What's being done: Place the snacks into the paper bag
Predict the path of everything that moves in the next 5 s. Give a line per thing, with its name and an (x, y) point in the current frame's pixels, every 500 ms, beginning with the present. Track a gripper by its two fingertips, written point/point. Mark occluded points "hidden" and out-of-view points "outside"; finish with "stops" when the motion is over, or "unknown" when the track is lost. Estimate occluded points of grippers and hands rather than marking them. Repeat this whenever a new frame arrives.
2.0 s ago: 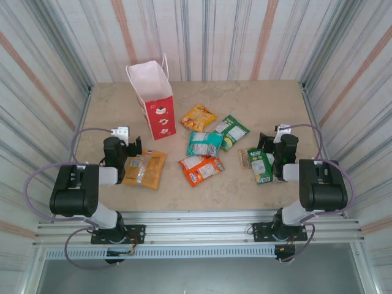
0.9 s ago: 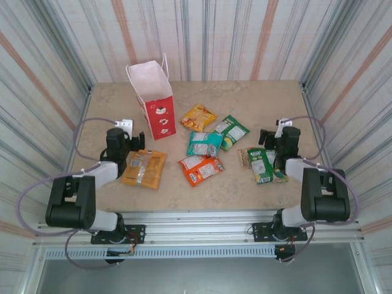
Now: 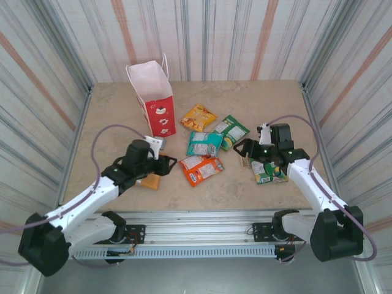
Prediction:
red and white paper bag: (154, 100) (154, 100) (153, 100) (153, 99) (153, 99) (153, 100) (153, 102) (152, 108) (154, 114) stops
teal snack packet: (205, 145) (205, 145) (205, 144) (206, 144) (208, 141) (213, 132) (215, 129) (215, 130) (217, 130) (217, 129) (204, 92)
robot's left gripper: (167, 158)/(176, 160) (191, 151)/(197, 152) (194, 145)/(199, 145) (195, 148)/(199, 148) (192, 140)/(200, 141) (167, 93)/(179, 94) (165, 91)/(176, 92) (169, 97)/(170, 97) (170, 107)/(171, 107) (171, 108)/(182, 109) (146, 94)/(160, 93)
robot's right gripper: (234, 148)/(248, 153) (225, 149)/(232, 157) (212, 144)/(220, 152) (207, 144)/(211, 148) (211, 141)/(213, 142) (218, 133)/(219, 134) (219, 131)/(220, 132) (219, 133)/(221, 134) (221, 133)/(222, 133) (222, 133)/(224, 134) (211, 97)/(213, 97)

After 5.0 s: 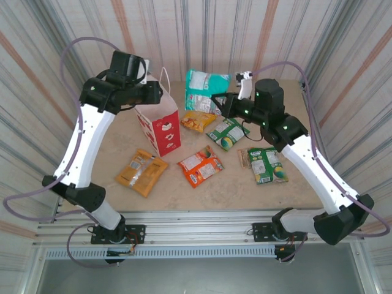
teal snack packet: (206, 92) (162, 86) (158, 92) (159, 110) (164, 119) stops
robot's left gripper: (148, 94)/(161, 93) (114, 97)/(129, 93) (128, 101)/(135, 98) (135, 97)/(135, 97) (132, 100)/(140, 97) (136, 119)/(147, 117) (161, 154)/(171, 156) (182, 157)/(192, 160) (185, 162)/(196, 164) (192, 165)/(199, 166) (193, 165)/(200, 166)
robot's right gripper: (213, 98)/(214, 98) (172, 92)/(174, 91) (162, 91)/(164, 90) (153, 96)/(163, 91) (179, 114)/(190, 111) (204, 152)/(214, 154) (211, 169)/(219, 173) (208, 169)/(216, 175) (207, 170)/(214, 177) (206, 166)/(212, 172) (206, 164)/(210, 167)

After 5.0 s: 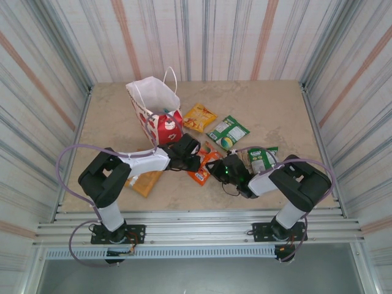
bright orange snack packet: (205, 164) (210, 155) (209, 126) (207, 92) (183, 66) (154, 72) (155, 96) hidden hidden hidden hidden
robot's left gripper: (193, 165)/(200, 166) (189, 158)/(198, 159) (177, 133)/(189, 134) (147, 118)/(164, 118) (128, 112)/(146, 111) (120, 111)/(138, 108) (124, 118)/(141, 116) (125, 124)/(142, 122) (125, 149)/(141, 146) (126, 164)/(141, 157) (127, 164)/(140, 156)
robot's right gripper: (206, 164)/(210, 167) (212, 155)/(213, 156) (214, 131)/(217, 131) (213, 99)/(216, 99) (188, 75)/(191, 73) (157, 79)/(160, 78) (152, 94)/(157, 91) (150, 93)/(159, 88) (181, 116)/(192, 112) (190, 153)/(199, 152) (181, 161)/(190, 162)

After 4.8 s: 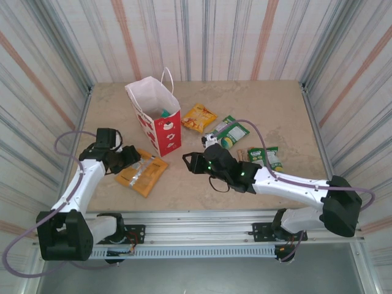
amber pouch with silver stripe: (142, 173) (144, 174) (148, 175) (161, 176) (162, 176) (162, 175) (163, 174) (168, 173) (178, 173) (194, 155) (187, 125)
robot's left gripper: (126, 164)/(140, 156) (128, 168)/(141, 160) (137, 180)/(149, 172) (149, 181)/(161, 173) (140, 181)/(153, 174) (143, 184)/(153, 179) (147, 180)/(155, 177) (148, 181)/(156, 178) (143, 168)/(154, 163) (136, 141)/(149, 137) (125, 118)/(140, 113)
robot's right gripper: (184, 157)/(193, 157) (178, 164)/(186, 165) (184, 166)/(194, 168) (189, 173)/(198, 175) (185, 178)/(194, 181) (178, 176)/(187, 178) (169, 176)/(176, 179) (174, 179)/(176, 180) (183, 177)/(184, 177) (200, 158)/(200, 158) (204, 120)/(204, 120)

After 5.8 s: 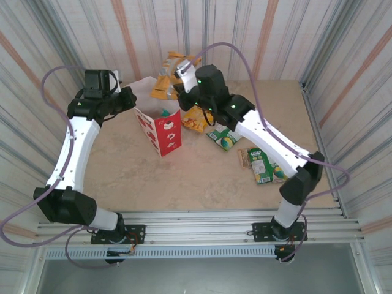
amber pouch with silver stripe: (175, 77) (170, 83) (165, 89) (160, 96) (158, 98) (152, 100) (149, 102) (149, 117) stops
robot's left gripper: (135, 99)/(135, 98) (136, 97)/(136, 97) (136, 98)/(137, 98) (138, 99)/(138, 99) (139, 99)/(140, 99) (136, 100)/(137, 99) (135, 100)/(137, 99) (131, 101)/(140, 98) (140, 114)/(152, 113) (171, 149)/(182, 153) (207, 142)/(217, 147)
robot's right gripper: (175, 88)/(175, 87) (160, 97)/(164, 92) (159, 105)/(166, 94) (153, 97)/(166, 86) (151, 99)/(158, 94) (155, 101)/(156, 101) (152, 102)/(158, 96) (153, 102)/(160, 94) (179, 121)/(188, 114) (212, 143)/(221, 141) (251, 133)/(259, 137)

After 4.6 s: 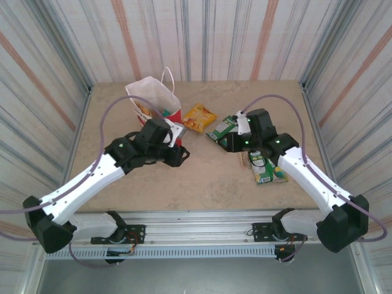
green snack packet: (228, 133) (228, 133) (228, 133) (228, 133) (228, 132) (229, 129) (235, 125) (242, 121) (235, 98) (206, 76) (170, 72)
robot's left gripper: (178, 150)/(188, 155) (214, 139)/(224, 143) (224, 137)/(235, 140) (213, 136)/(222, 137) (214, 141)/(220, 141) (215, 142)/(220, 142) (215, 135)/(223, 135) (217, 121)/(225, 122) (202, 109)/(212, 112) (158, 95)/(173, 96) (120, 100)/(137, 98)
robot's right gripper: (219, 142)/(228, 141) (258, 134)/(266, 139) (249, 138)/(256, 144) (238, 134)/(244, 141) (234, 133)/(239, 140) (229, 128)/(230, 130) (236, 123)/(237, 124) (244, 119)/(245, 119) (238, 98)/(239, 98) (206, 76)/(208, 76) (170, 74)/(172, 74)

